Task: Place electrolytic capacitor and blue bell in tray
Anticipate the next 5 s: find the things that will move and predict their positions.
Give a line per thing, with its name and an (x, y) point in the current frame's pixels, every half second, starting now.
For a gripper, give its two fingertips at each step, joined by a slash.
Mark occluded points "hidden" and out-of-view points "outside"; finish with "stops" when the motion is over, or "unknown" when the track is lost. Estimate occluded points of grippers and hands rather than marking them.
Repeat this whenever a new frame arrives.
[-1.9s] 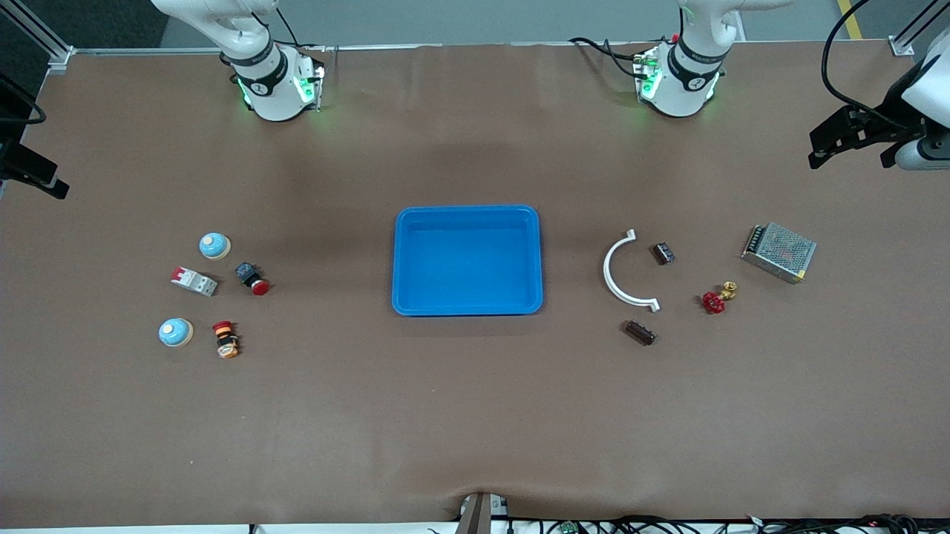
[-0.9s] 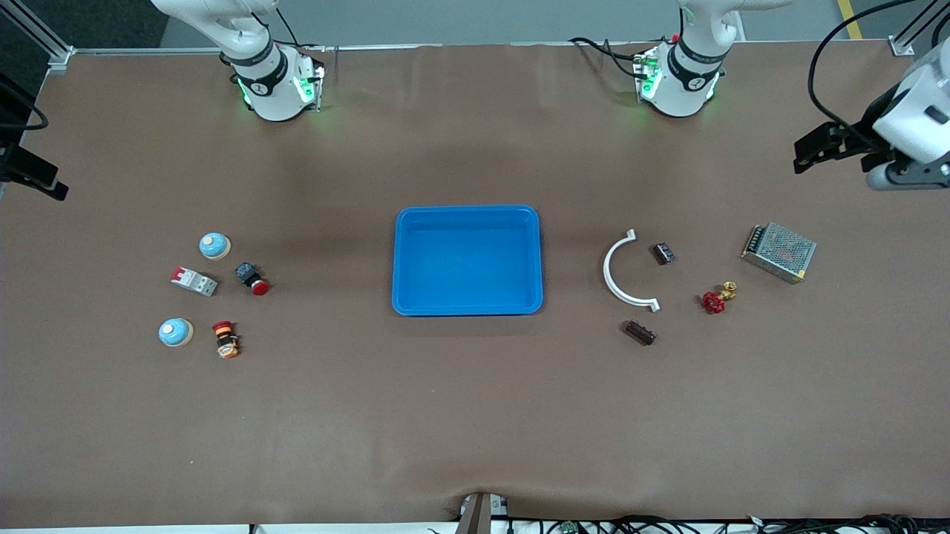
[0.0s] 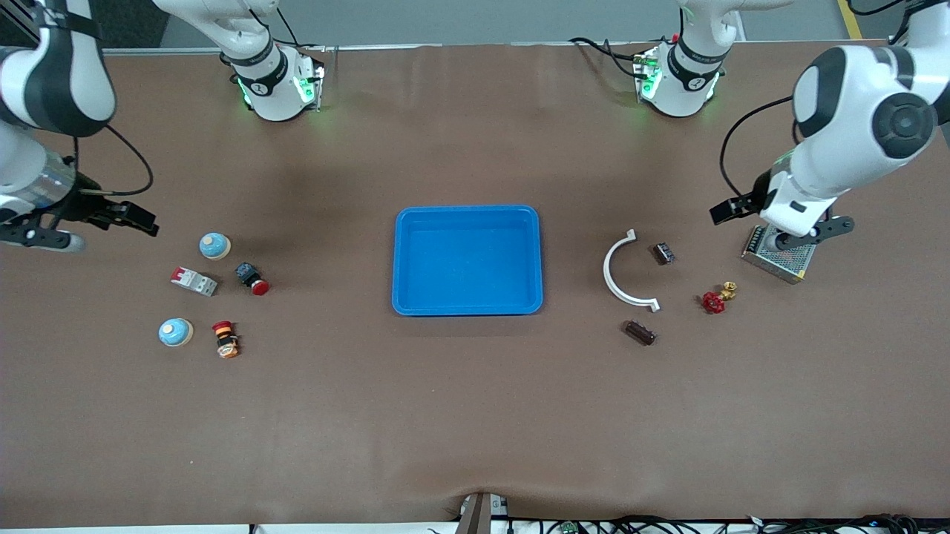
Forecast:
black electrolytic capacitor: (663, 254) (663, 254) (663, 254) (663, 254) (663, 254) (653, 255) (612, 254) (570, 252) hidden hidden hidden
robot's left gripper: (715, 221)/(758, 207) (678, 243)/(713, 226) (659, 256)/(689, 239) (653, 259)/(677, 245) (657, 257)/(668, 251) (650, 260)/(661, 253) (612, 258)/(622, 249) (554, 254)/(564, 243) (517, 251)/(525, 239) (512, 249)/(518, 237) (509, 268)/(526, 236)
robot's right gripper: (113, 226)/(157, 232) (159, 228)/(198, 232) (179, 238)/(216, 242) (186, 243)/(222, 247) (182, 245)/(218, 249) (190, 246)/(216, 249) (192, 248)/(213, 251) (192, 249)/(212, 251) (192, 252)/(210, 254) (185, 247)/(220, 251) (189, 243)/(223, 247)

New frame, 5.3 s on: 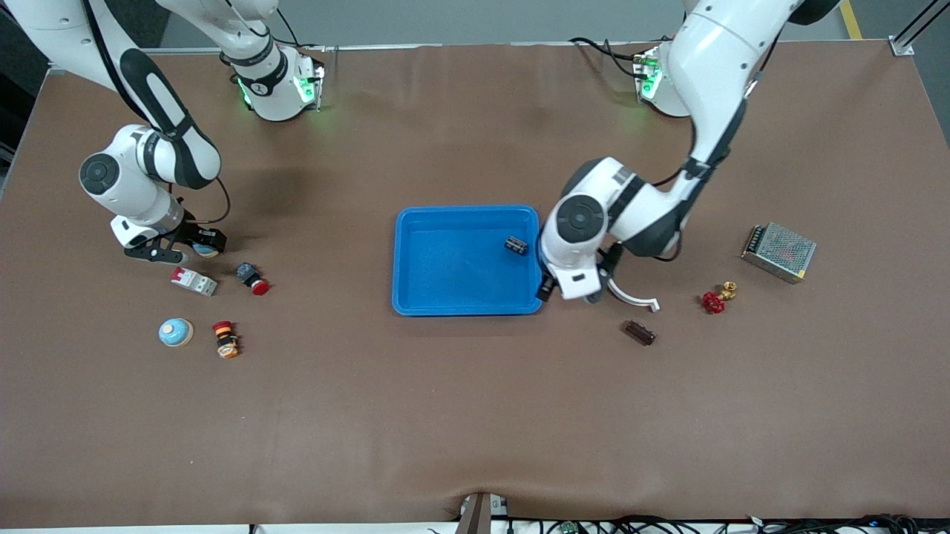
blue bell: (206, 245) (218, 245) (272, 247) (343, 252) (382, 270) (420, 289) (425, 285) (429, 282) stops
robot's left gripper: (546, 289)/(563, 254) (618, 320)/(641, 287) (639, 338)/(657, 309) (635, 344)/(648, 322) (638, 342)/(644, 332) (623, 339)/(629, 328) (597, 329)/(602, 318) (562, 317)/(567, 306) (524, 294)/(530, 284) (514, 284)/(519, 274) (513, 282)/(519, 271)
robot's right gripper: (196, 245)/(220, 248) (208, 244)/(232, 247) (270, 244)/(294, 251) (335, 248)/(357, 258) (389, 268)/(409, 283) (408, 283)/(428, 299) (423, 271)/(442, 287) (420, 267)/(447, 291) (367, 283)/(404, 299) (235, 328)/(278, 336) (159, 346)/(203, 351)

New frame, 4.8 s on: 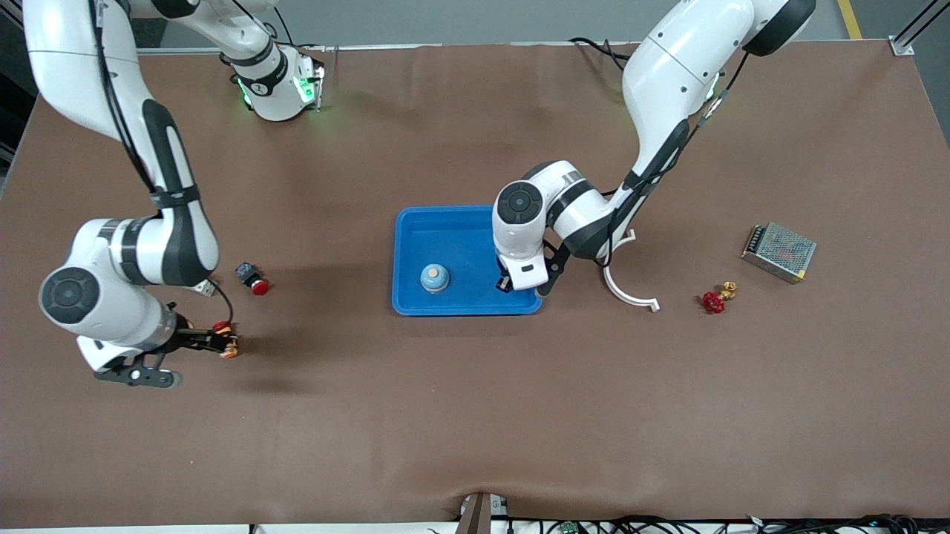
blue bell: (175, 332) (175, 332) (175, 332) (174, 334) (178, 334) (214, 327) (277, 316) (333, 299) (378, 274) (424, 249) (433, 243)
robot's left gripper: (513, 282)/(519, 272) (510, 287)/(521, 268) (522, 307)/(540, 271) (580, 311)/(608, 274) (641, 307)/(673, 267) (721, 310)/(763, 275) (767, 286)/(820, 262) (828, 219)/(892, 206) (836, 191)/(904, 185) (832, 167)/(900, 163) (822, 164)/(888, 162)
robot's right gripper: (176, 343)/(220, 348) (149, 344)/(191, 347) (146, 341)/(186, 343) (157, 334)/(196, 336) (165, 335)/(193, 337) (184, 329)/(209, 333) (240, 316)/(265, 327) (340, 292)/(361, 308) (410, 249)/(430, 266) (426, 231)/(446, 247) (426, 231)/(445, 248)

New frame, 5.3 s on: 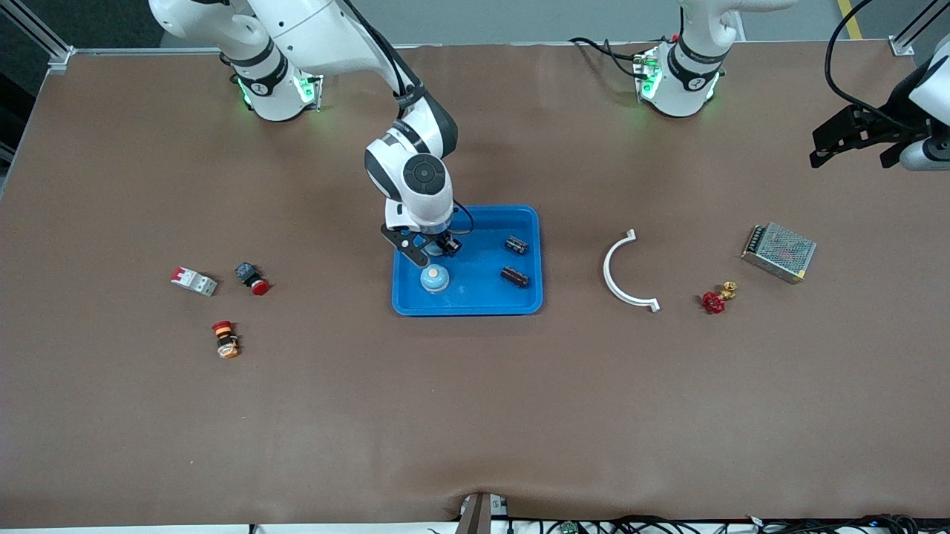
robot's right gripper: (427, 233)/(446, 249) (426, 232)/(448, 251) (405, 230)/(439, 250) (298, 287)/(341, 299) (167, 314)/(215, 316) (34, 278)/(95, 283) outside/(27, 235) outside/(7, 195) stops

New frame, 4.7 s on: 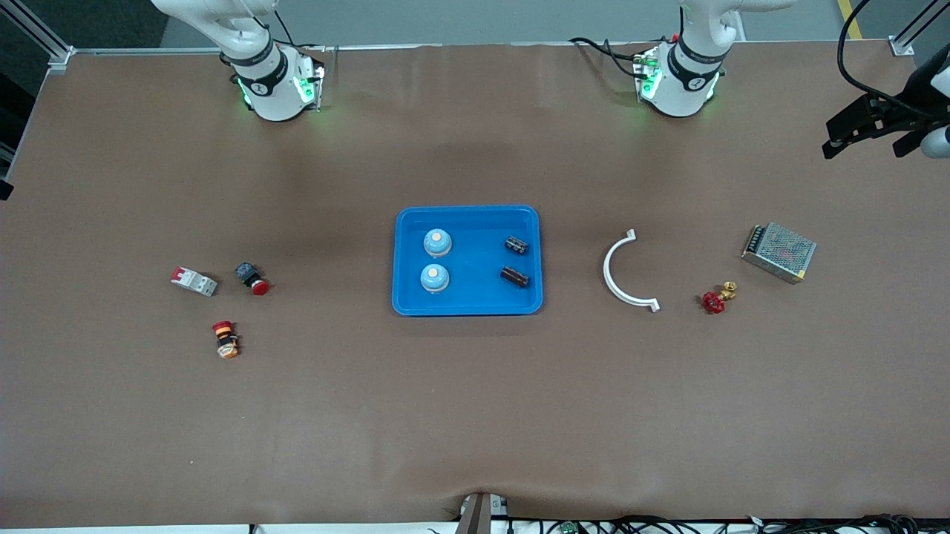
robot's right gripper: outside/(8, 195) outside/(9, 195) outside/(15, 195) outside/(16, 195) outside/(16, 195) outside/(23, 197) outside/(25, 195) outside/(26, 195) outside/(37, 197) outside/(40, 198) (0, 202)/(62, 208)

